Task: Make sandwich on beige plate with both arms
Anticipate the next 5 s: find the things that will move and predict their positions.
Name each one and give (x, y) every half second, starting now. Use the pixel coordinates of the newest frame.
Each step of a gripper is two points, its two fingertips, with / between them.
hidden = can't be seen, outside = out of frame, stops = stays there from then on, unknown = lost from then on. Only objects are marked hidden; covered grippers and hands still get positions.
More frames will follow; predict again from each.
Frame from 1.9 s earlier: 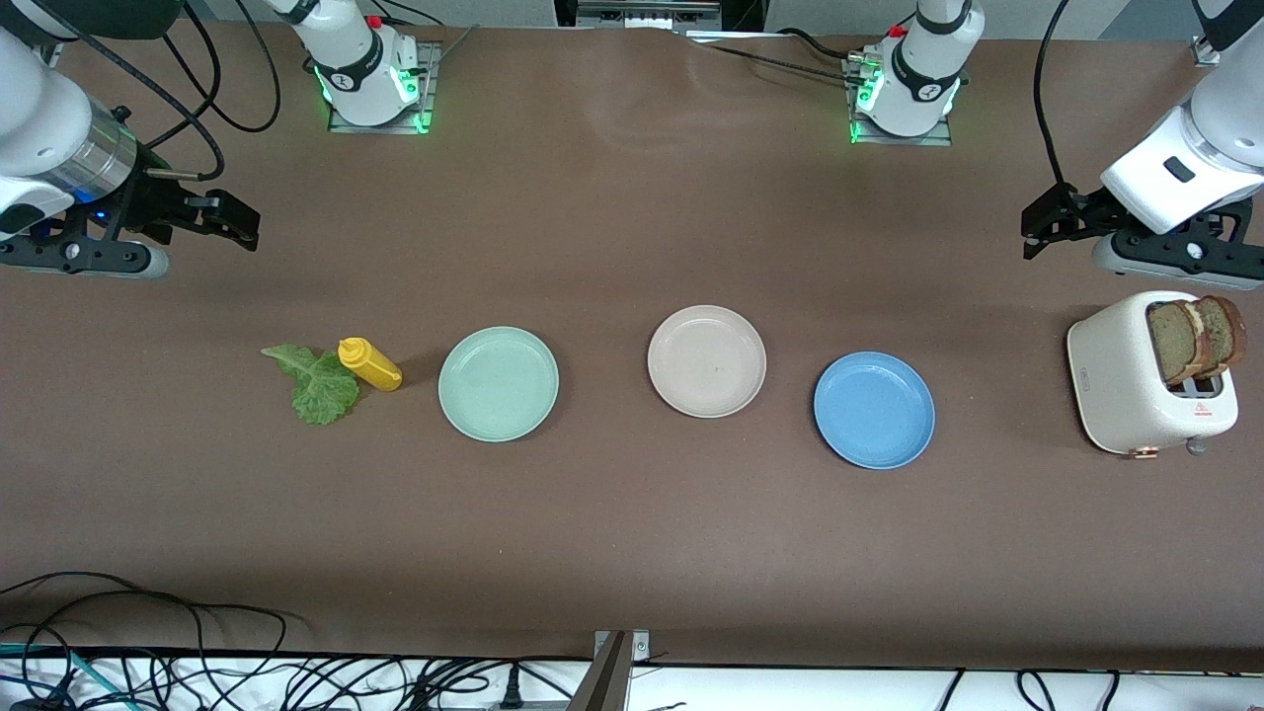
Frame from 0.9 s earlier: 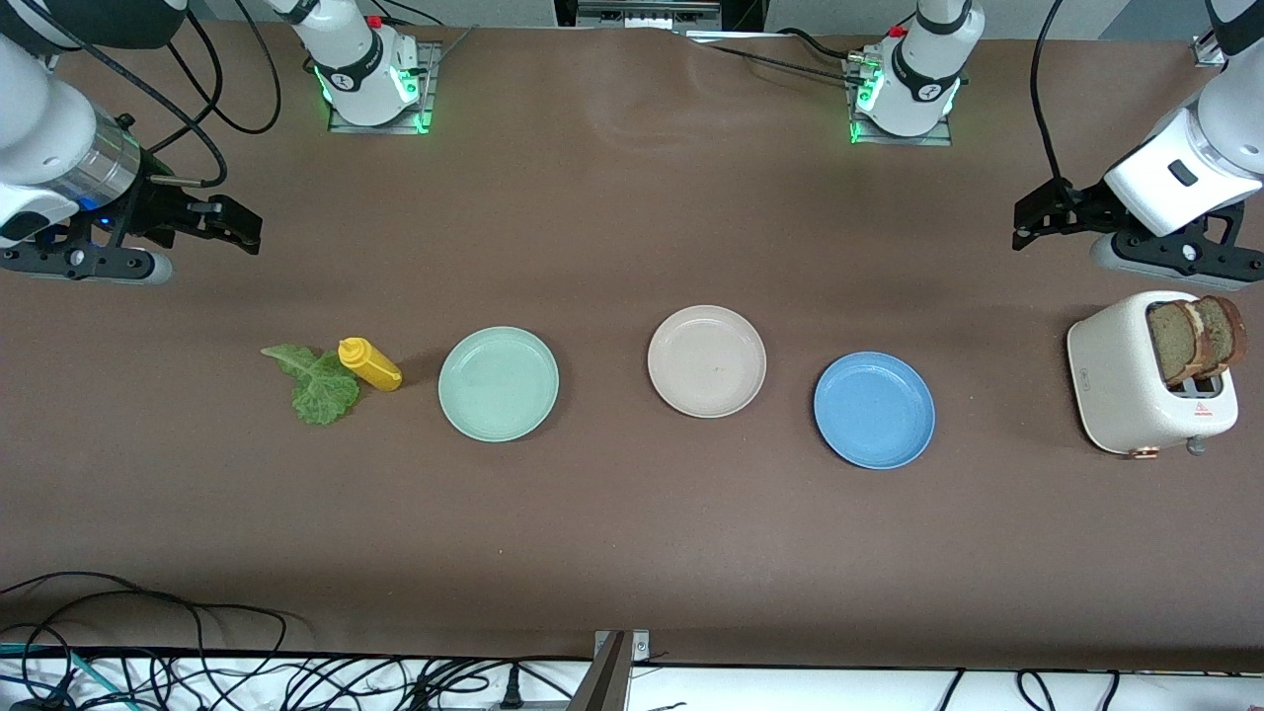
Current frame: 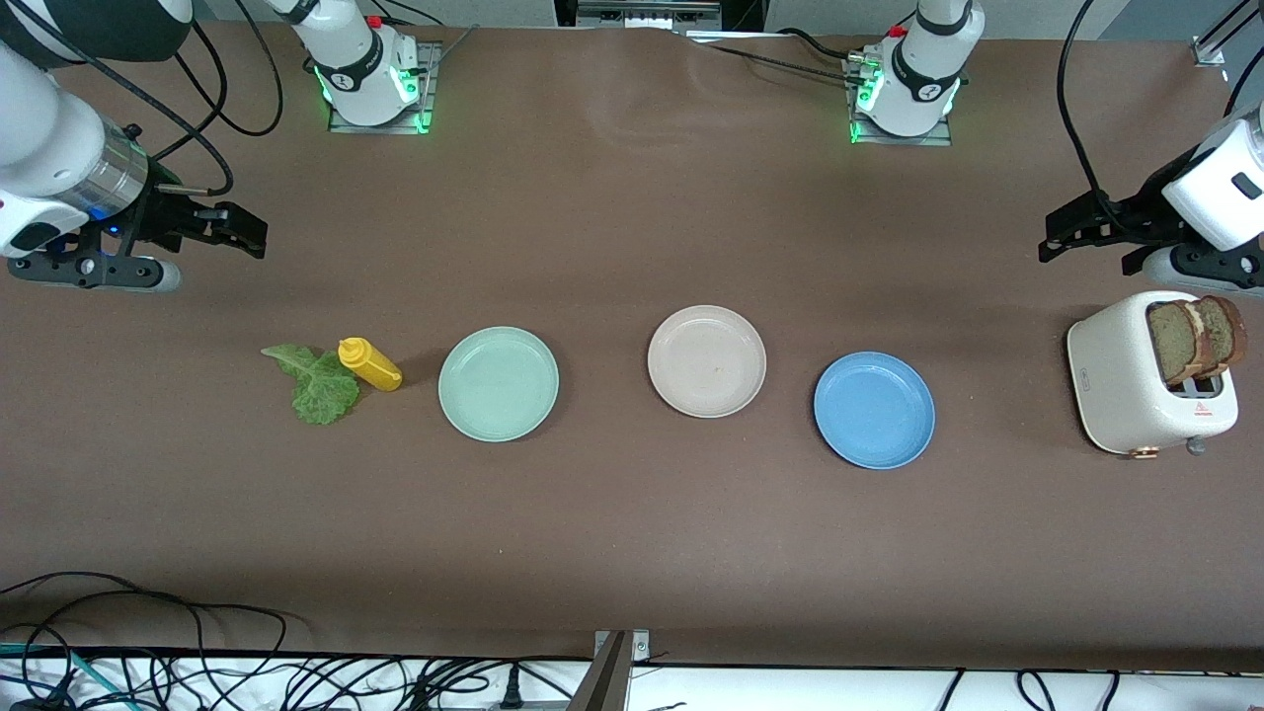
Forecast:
robot's right gripper: (180, 246)/(257, 251) (185, 249)/(261, 254) (189, 249)/(264, 254) (192, 250)/(266, 255) (193, 253)/(267, 258) (197, 258)/(270, 263) stops

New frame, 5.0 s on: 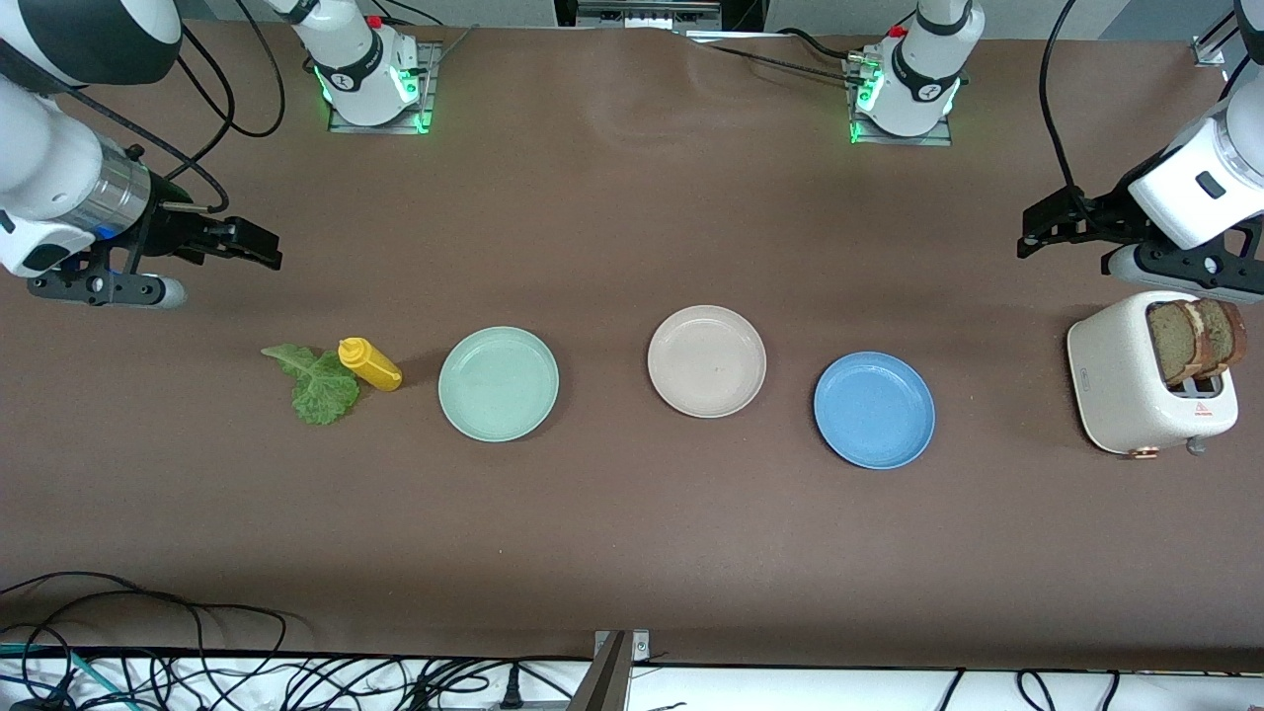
brown bread slice: (1177, 342) (1177, 342) (1177, 342) (1177, 342) (1177, 342) (1177, 342) (1177, 342) (1185, 340) (1196, 338) (1161, 345) (990, 347)
robot's left gripper: (1023, 249)/(1100, 265) (1026, 250)/(1104, 265) (1014, 250)/(1092, 266) (1048, 261)/(1130, 272) (1143, 314)/(1223, 320) (1183, 335)/(1256, 337) (1156, 332)/(1210, 334) (1175, 326)/(1185, 326) (1216, 313)/(1224, 313) (1195, 319)/(1203, 320) (1013, 313)/(1019, 317)
robot's right gripper: (204, 258)/(274, 263) (194, 259)/(265, 264) (187, 274)/(256, 276) (202, 297)/(266, 302) (204, 308)/(268, 306) (213, 333)/(272, 317) (218, 348)/(270, 325) (230, 361)/(278, 338) (243, 378)/(287, 351) (256, 378)/(297, 349) (267, 378)/(306, 350)

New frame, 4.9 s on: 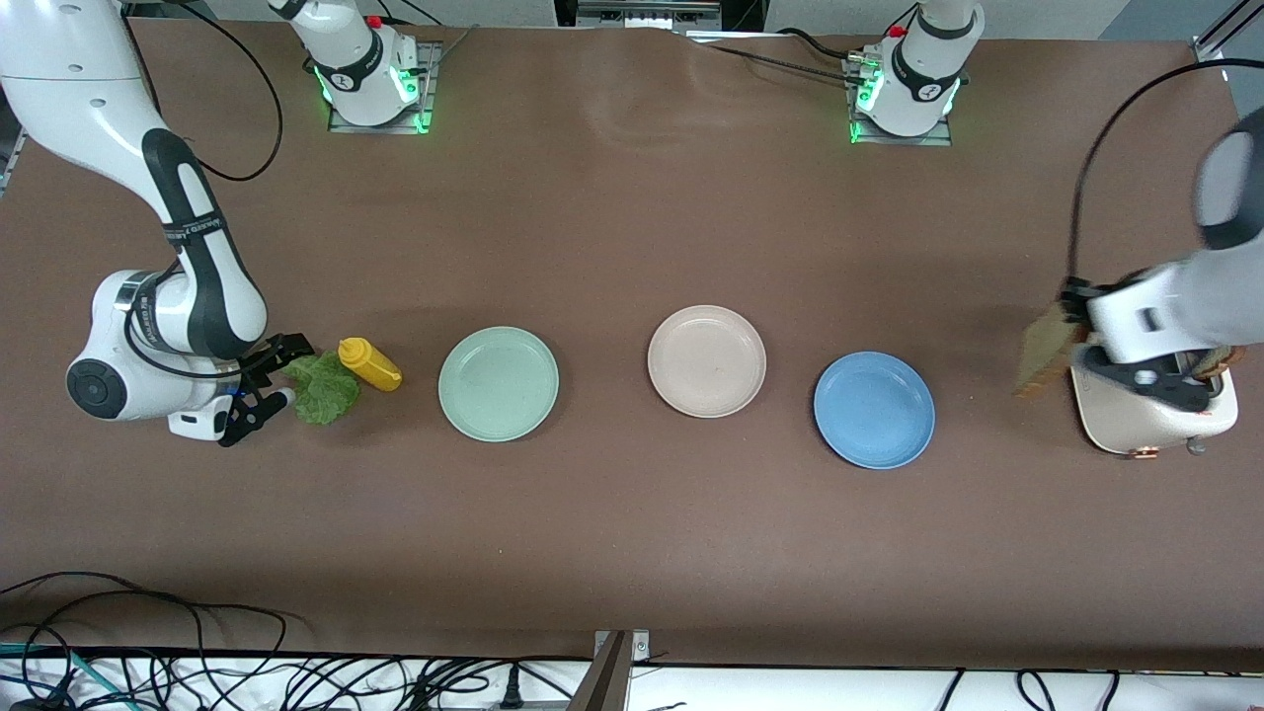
green lettuce leaf: (318, 383) (317, 383) (290, 389) (263, 395) (236, 401) (258, 401) (356, 387) (459, 381) (569, 381) (653, 366) (691, 353)
brown bread slice: (1045, 350) (826, 338) (784, 341) (742, 344) (700, 348) (709, 361) stops
robot's left gripper: (1070, 315)/(1077, 318) (842, 309)/(847, 312) (742, 292)/(747, 295) (716, 324)/(719, 327) (722, 335)/(726, 340) (740, 343)/(758, 370) (790, 359)/(817, 394) (870, 333)/(922, 370) (1013, 307)/(1090, 335) (1036, 290)/(1115, 311) (1043, 275)/(1121, 295)
robot's right gripper: (266, 378)/(306, 350) (269, 375)/(302, 351) (281, 365)/(285, 362) (247, 361)/(248, 360) (199, 364)/(200, 363) (221, 359)/(223, 357) (325, 332)/(327, 331) (445, 332)/(447, 331) (566, 329)/(569, 329) (649, 318)/(651, 317) (685, 320)/(687, 319)

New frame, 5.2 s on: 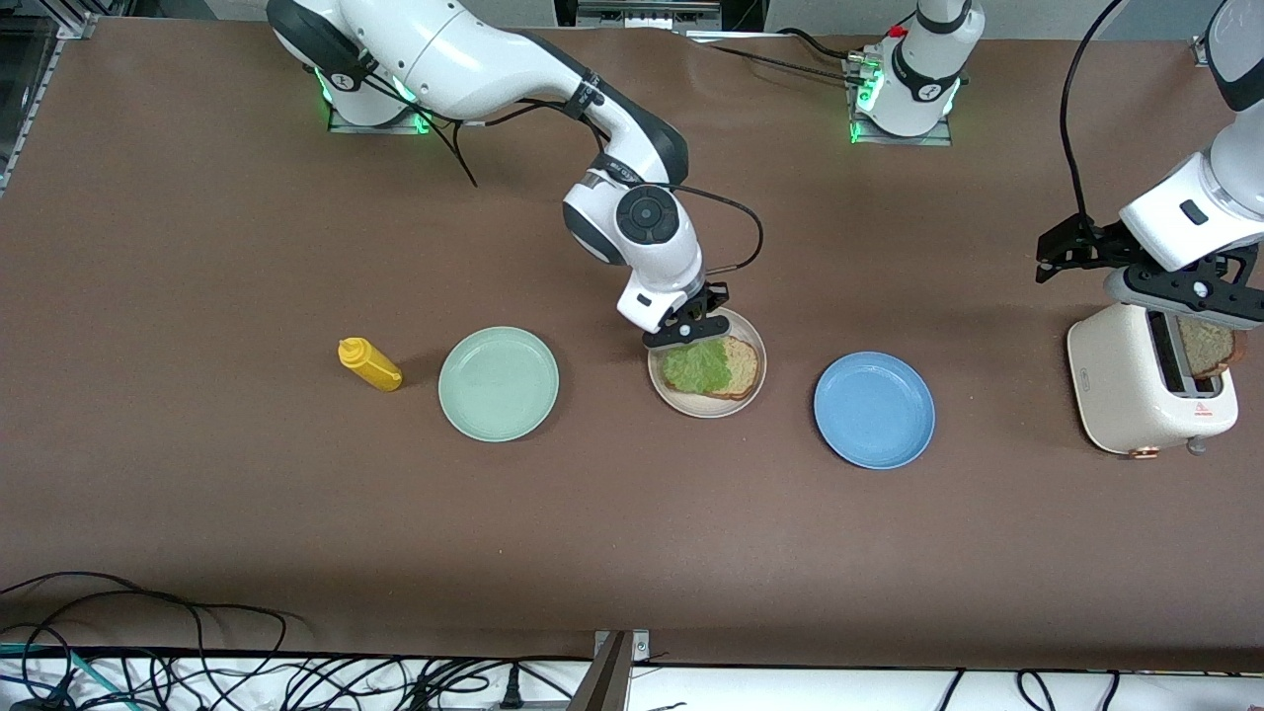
robot's right gripper: (692, 318)/(694, 318) (701, 312)/(717, 309) (638, 331)/(690, 329) (523, 331)/(584, 335) (444, 341)/(507, 348) (340, 360)/(405, 359) (281, 351)/(345, 335) (268, 354)/(323, 318) (275, 360)/(313, 315) (283, 361)/(312, 312) (311, 370)/(332, 319)

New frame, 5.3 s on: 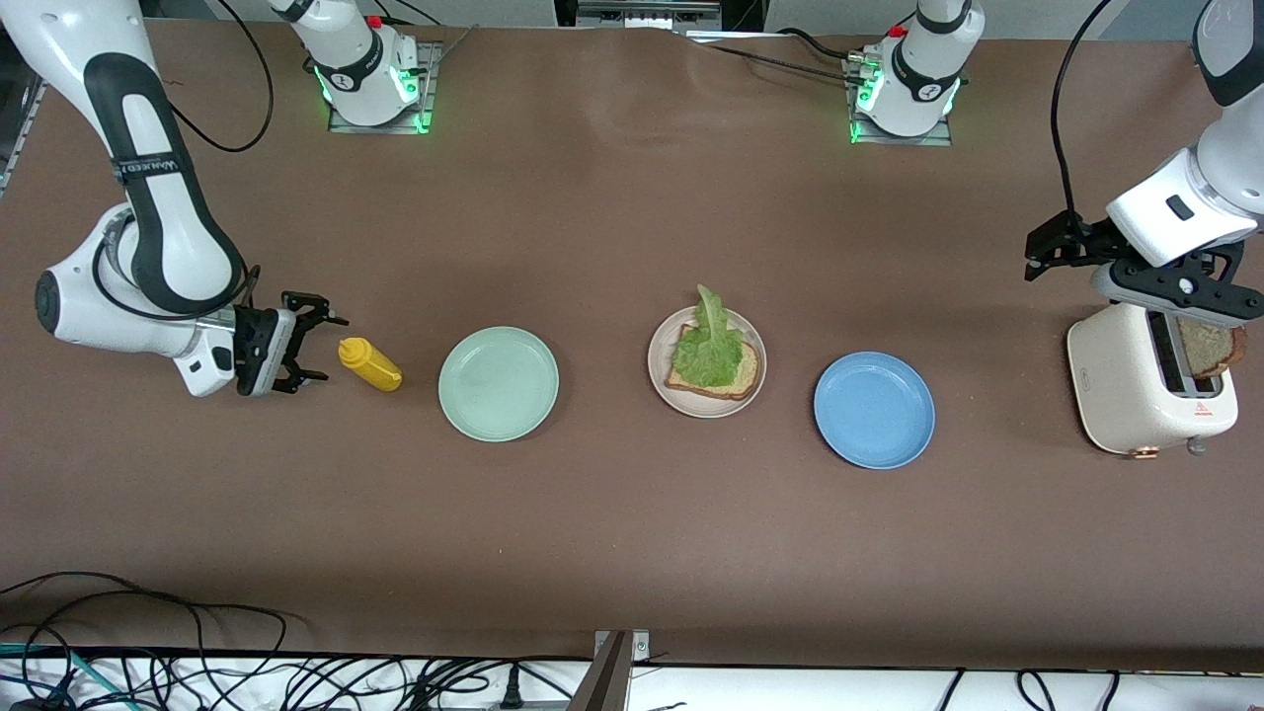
yellow mustard bottle: (369, 363) (369, 363) (369, 363) (369, 363) (369, 363) (374, 363) (385, 367) (394, 374) (411, 375) (463, 364) (521, 352)
robot's left gripper: (1031, 273)/(1109, 295) (1030, 274)/(1107, 295) (1027, 279)/(1104, 301) (1044, 288)/(1123, 302) (1062, 289)/(1144, 302) (1063, 285)/(1144, 298) (1065, 285)/(1146, 298) (1069, 282)/(1151, 295) (1071, 274)/(1154, 286) stops
robot's right gripper: (324, 374)/(343, 324) (338, 375)/(355, 327) (345, 380)/(363, 333) (354, 384)/(373, 337) (364, 387)/(382, 339) (373, 389)/(390, 342) (385, 377)/(392, 358) (392, 380)/(397, 365) (405, 378)/(412, 364) (446, 360)/(457, 346) (493, 331)/(505, 319)

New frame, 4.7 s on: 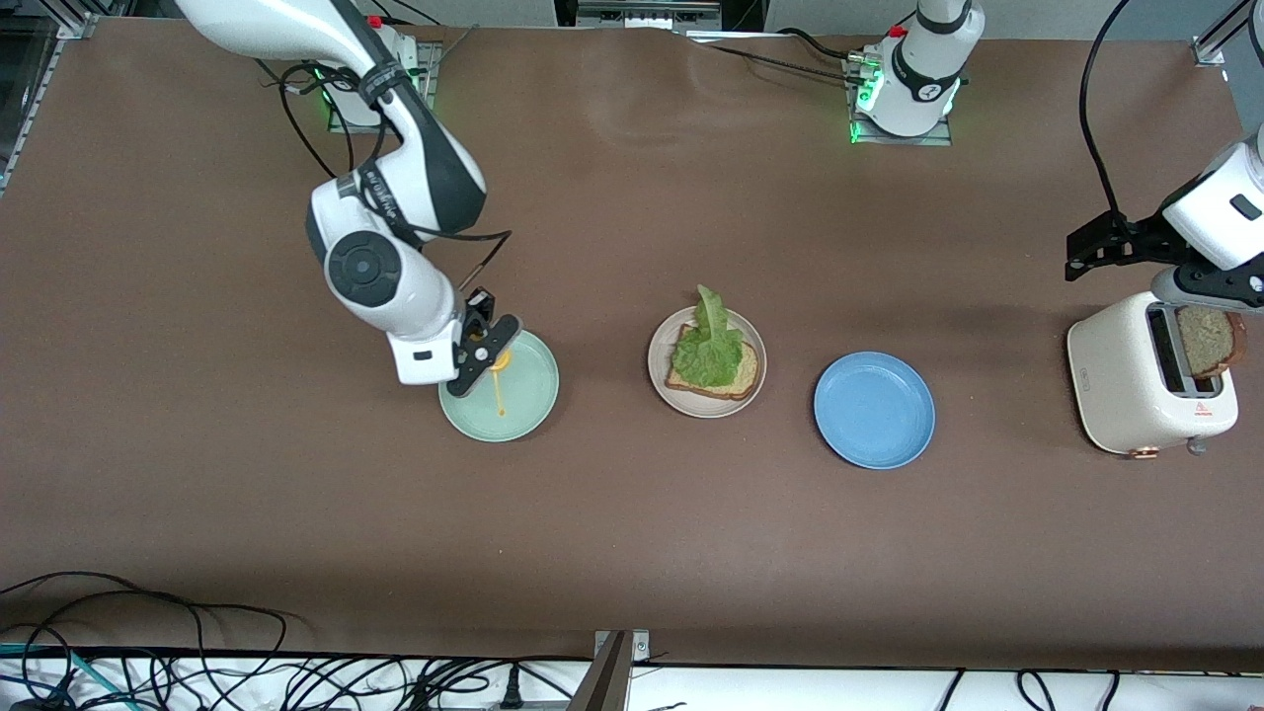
yellow mustard bottle: (490, 357) (540, 349) (568, 341) (581, 331) (593, 320) (611, 310) (584, 317) (548, 327) (512, 337) (429, 348) (369, 352)
robot's right gripper: (468, 350)/(479, 337) (512, 326)/(524, 315) (538, 329)/(548, 318) (549, 323)/(559, 313) (562, 316)/(571, 306) (581, 305)/(587, 295) (580, 308)/(585, 297) (544, 310)/(553, 298) (481, 317)/(493, 304) (403, 333)/(416, 318) (338, 347)/(348, 332)

